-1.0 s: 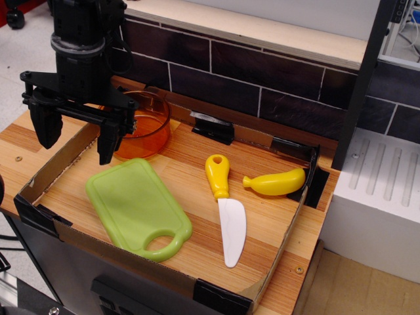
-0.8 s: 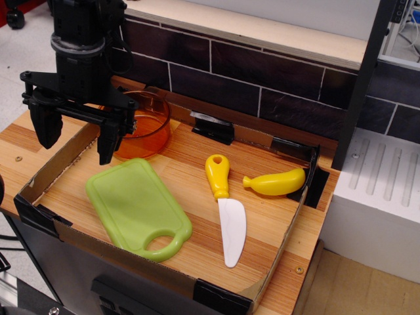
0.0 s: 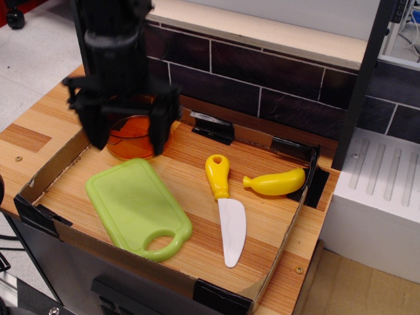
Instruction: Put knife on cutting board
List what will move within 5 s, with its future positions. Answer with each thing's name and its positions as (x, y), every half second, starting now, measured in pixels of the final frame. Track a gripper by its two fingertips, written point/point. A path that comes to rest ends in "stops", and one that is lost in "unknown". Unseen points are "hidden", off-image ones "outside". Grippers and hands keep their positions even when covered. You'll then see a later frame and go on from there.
toy knife with yellow handle and white blade: (226, 211) (226, 211) (226, 211) (228, 211) (230, 210) (222, 211) (200, 194) (153, 205) (138, 213) (131, 208) (130, 207)
black robot gripper: (100, 149)/(157, 155) (144, 152)/(201, 152) (171, 163)/(225, 161) (179, 173)/(231, 172) (188, 182)/(236, 182) (193, 185)/(226, 184) (167, 171)/(201, 166) (118, 187)/(154, 180) (106, 196)/(142, 190) (84, 188)/(135, 181) (96, 173)/(156, 166)

